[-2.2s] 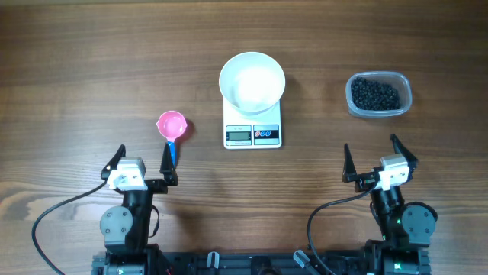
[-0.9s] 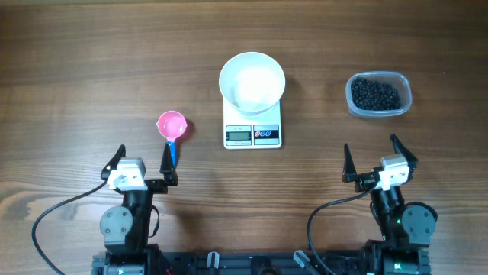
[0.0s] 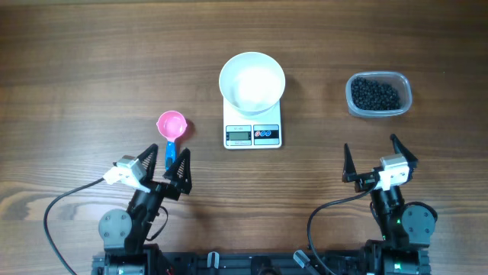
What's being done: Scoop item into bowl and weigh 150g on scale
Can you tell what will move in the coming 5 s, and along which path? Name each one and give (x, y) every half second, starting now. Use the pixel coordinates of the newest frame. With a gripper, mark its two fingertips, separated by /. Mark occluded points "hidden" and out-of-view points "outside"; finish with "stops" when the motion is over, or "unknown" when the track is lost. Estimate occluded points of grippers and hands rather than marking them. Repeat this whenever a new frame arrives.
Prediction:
robot's left gripper: (157, 145)/(187, 150) (163, 140)/(193, 162) (161, 142)/(192, 135) (147, 166)/(177, 144) (154, 157)/(183, 142) (160, 163)/(185, 153) (160, 163)/(185, 153) (162, 166)/(186, 156) (168, 160)/(186, 152) (176, 161)/(191, 154) (182, 160)/(192, 155)

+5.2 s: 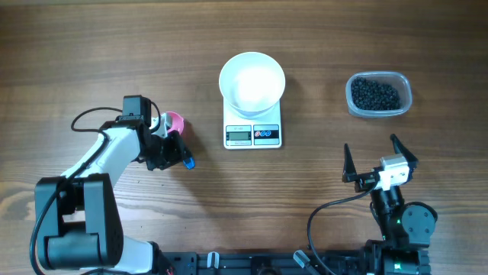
pink scoop with blue handle: (174, 134) (175, 134) (177, 132) (175, 135) (174, 135) (175, 135) (176, 135) (174, 133) (167, 127) stops
robot's left gripper: (183, 159)/(191, 155) (184, 158)/(190, 155) (187, 154)/(190, 152) (178, 159)/(200, 147) (178, 162)/(201, 146) (183, 159)/(202, 147) (189, 152)/(194, 148) (186, 151)/(192, 148) (185, 142)/(187, 140) (187, 141)/(187, 141) (191, 136)/(191, 136)

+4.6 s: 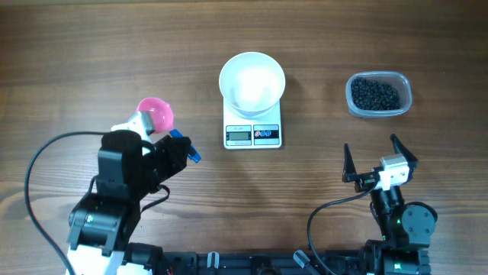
pink scoop with blue handle: (164, 125) (168, 122) (173, 113) (178, 101) (182, 88) (212, 87) (224, 88) (218, 87) stops
robot's left gripper: (187, 141)/(187, 141) (194, 131)/(194, 131) (200, 129)/(200, 128) (206, 117)/(206, 117) (210, 102)/(210, 102) (243, 104)/(243, 104) (255, 105)/(255, 105) (246, 99)/(246, 99) (248, 100)/(248, 99) (250, 102)/(251, 101) (250, 106)/(253, 99)
robot's right gripper: (347, 145)/(390, 135) (342, 145)/(385, 133) (335, 162)/(355, 139) (341, 129)/(356, 112) (316, 141)/(306, 134) (266, 149)/(259, 151) (254, 126)/(250, 129) (256, 119)/(253, 122) stops

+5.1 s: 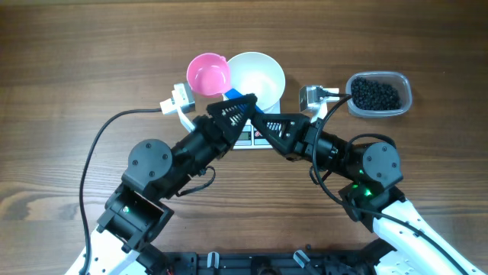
pink scoop with blue handle: (221, 86) (223, 82) (224, 82) (223, 85) (222, 85) (222, 85) (222, 85) (222, 85) (225, 86) (231, 89) (231, 89)
robot's left gripper: (249, 108)/(255, 97) (241, 102)/(246, 92) (235, 95)/(237, 89) (235, 94)/(237, 89) (232, 92)/(234, 88) (231, 91)/(232, 88) (232, 89)/(232, 89) (232, 89)/(232, 89) (235, 91)/(235, 91) (241, 93)/(241, 93) (241, 93)/(241, 93)
robot's right gripper: (255, 118)/(254, 118) (256, 115)/(256, 116) (257, 114)/(256, 115) (255, 116)/(255, 117) (255, 116)/(255, 117) (255, 116)/(255, 117) (255, 118)/(254, 118) (256, 115)/(252, 121) (258, 111)/(254, 118) (257, 113)/(254, 117) (260, 106)/(256, 113)

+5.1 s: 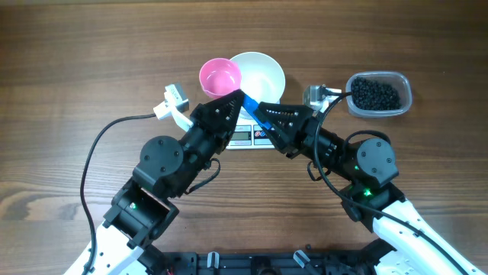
pink scoop with blue handle: (231, 89) (231, 89) (232, 89) (232, 88) (241, 82) (290, 66) (323, 79) (362, 77) (380, 75) (376, 68) (375, 54)
robot's left gripper: (241, 93)/(241, 93) (241, 93)/(241, 93) (242, 93)/(242, 93) (242, 93)/(242, 92) (241, 110)/(250, 88) (237, 124)/(262, 114) (207, 147)/(244, 139) (192, 148)/(233, 136) (206, 111)/(248, 102) (204, 136)/(246, 128) (206, 141)/(248, 134)
robot's right gripper: (260, 106)/(256, 112) (260, 106)/(256, 112) (259, 108)/(257, 112) (258, 110)/(257, 111) (266, 102)/(265, 103) (308, 92)/(308, 93) (341, 97)/(343, 98) (366, 110)/(368, 112) (382, 89)/(384, 90) (376, 90)/(379, 91) (378, 54)/(381, 56)

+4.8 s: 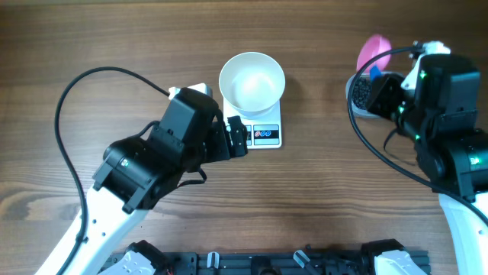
pink scoop with blue handle: (375, 66) (375, 36) (374, 47) (373, 53) stops
robot's left gripper: (204, 138)/(246, 131) (215, 140)/(255, 133) (209, 141)/(248, 131) (212, 147)/(250, 141) (221, 139)/(258, 132) (229, 141)/(264, 139) (224, 136)/(260, 137) (224, 139)/(259, 139) (222, 135)/(257, 134) stops
robot's right gripper: (377, 79)/(379, 80) (377, 59)/(380, 60) (376, 67)/(379, 68) (375, 72)/(378, 73) stops

